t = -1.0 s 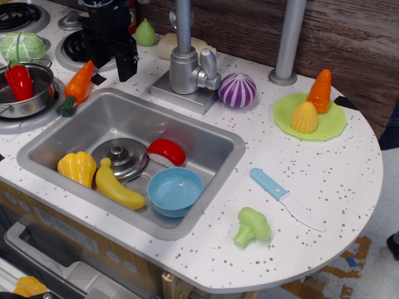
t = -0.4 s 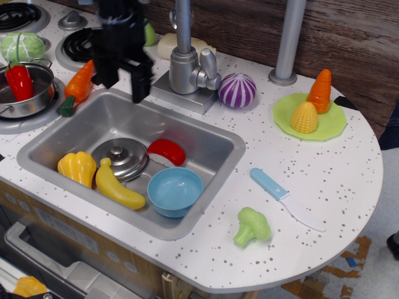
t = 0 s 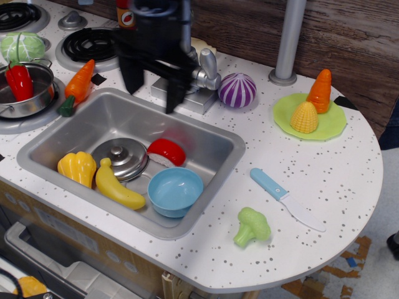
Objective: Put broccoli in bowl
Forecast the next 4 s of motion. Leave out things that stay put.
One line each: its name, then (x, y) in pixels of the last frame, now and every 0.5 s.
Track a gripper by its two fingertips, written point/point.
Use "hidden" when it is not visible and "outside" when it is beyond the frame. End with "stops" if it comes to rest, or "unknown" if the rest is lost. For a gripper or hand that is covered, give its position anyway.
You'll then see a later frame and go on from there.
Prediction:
green toy broccoli: (252, 227) (252, 227) (252, 227) (253, 227) (254, 229) (255, 226) hidden hidden (187, 164)
black robot gripper: (132, 93)/(170, 113) (195, 148)/(237, 178) (228, 194)/(268, 231) (226, 225)/(267, 259) (224, 235)/(262, 263) (237, 243)/(252, 253) (211, 219)/(224, 227) (179, 177)/(193, 187) (155, 151)/(172, 164)

